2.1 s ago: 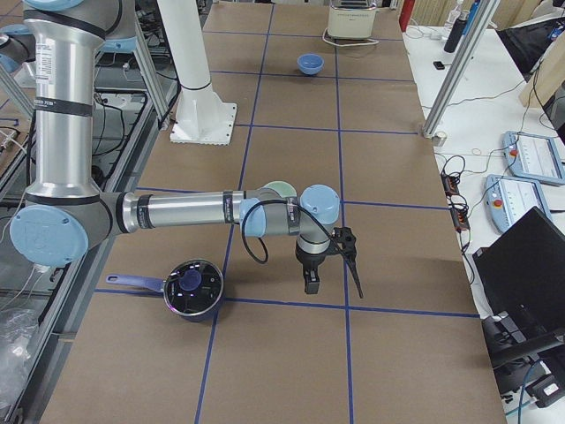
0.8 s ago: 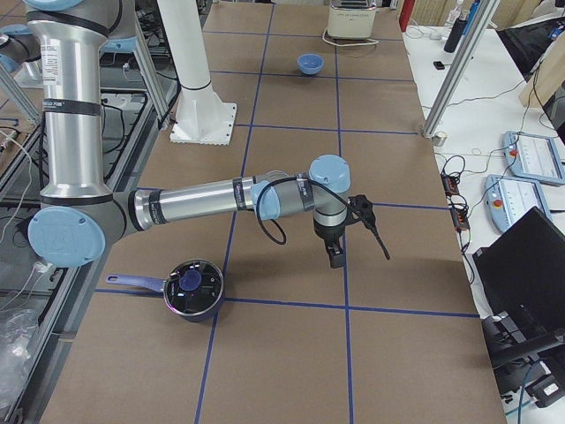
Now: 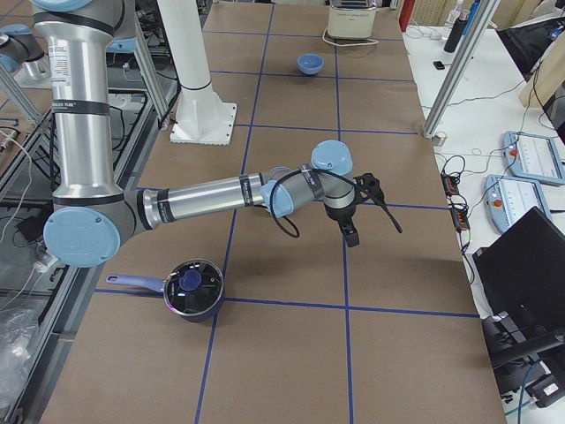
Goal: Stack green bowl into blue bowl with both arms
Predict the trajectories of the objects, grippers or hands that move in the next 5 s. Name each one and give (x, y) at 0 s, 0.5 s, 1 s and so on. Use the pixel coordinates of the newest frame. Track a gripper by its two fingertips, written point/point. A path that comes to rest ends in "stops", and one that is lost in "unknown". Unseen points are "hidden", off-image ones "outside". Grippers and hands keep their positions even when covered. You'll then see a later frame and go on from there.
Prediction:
blue bowl: (310, 64) (310, 64) (310, 64) (312, 68) (314, 71) (313, 81) (309, 97) (305, 114) (303, 122) stops
robot's left gripper: outside/(328, 5) (326, 31)/(322, 38) (316, 51)/(311, 58) (313, 58)/(312, 59) (317, 58)/(317, 58) (311, 89)/(311, 89) (305, 110)/(305, 110) (305, 112)/(305, 112) (311, 98)/(308, 106) (329, 51)/(323, 60) (339, 9)/(332, 18)
robot's right gripper: (340, 220)/(351, 245) (336, 202)/(343, 224) (335, 202)/(341, 224) (335, 202)/(341, 224) (335, 202)/(342, 224) (335, 202)/(342, 224) (335, 202)/(342, 224) (335, 202)/(342, 224) (335, 199)/(342, 222) (320, 185)/(325, 208) (290, 187)/(296, 208)

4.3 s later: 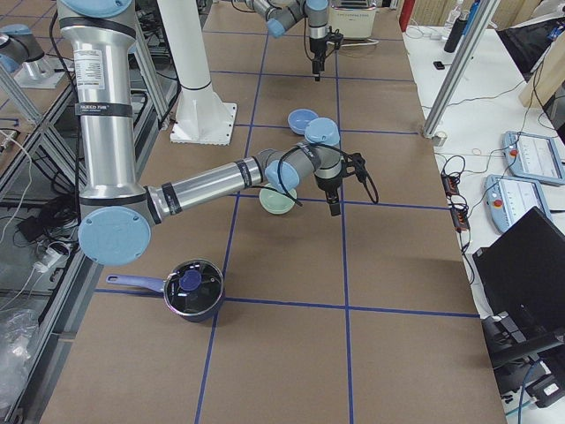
green bowl: (278, 197) (278, 197) (278, 197) (278, 197) (283, 188) (293, 170) (303, 152) (305, 120) (304, 107) (303, 113) (303, 118)
robot's left gripper: (321, 72)/(316, 81) (338, 25)/(331, 34) outside/(325, 3) outside outside outside outside stops
robot's right gripper: (330, 191)/(335, 214) (301, 184)/(307, 206) (282, 189)/(288, 209) (276, 197)/(282, 216) (279, 207)/(284, 219) (284, 207)/(284, 207) (304, 168)/(304, 169) (306, 120)/(306, 121) (300, 119)/(300, 120) (299, 126)/(299, 127) (300, 126)/(300, 127)

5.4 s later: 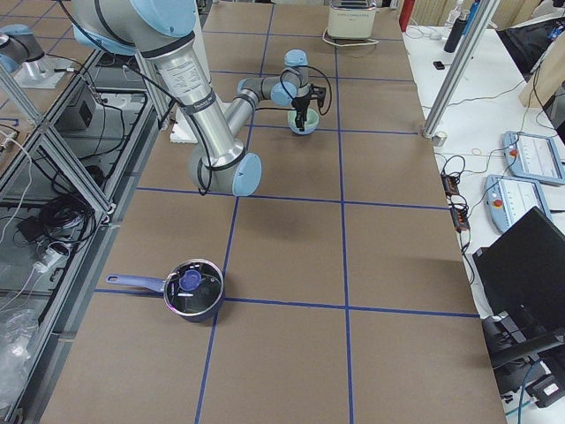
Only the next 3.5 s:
robot's right gripper: (304, 122)/(302, 130) (326, 112)/(323, 128) (355, 141)/(358, 161) (348, 204)/(354, 227) (309, 257)/(311, 284) (300, 271)/(299, 299) stops

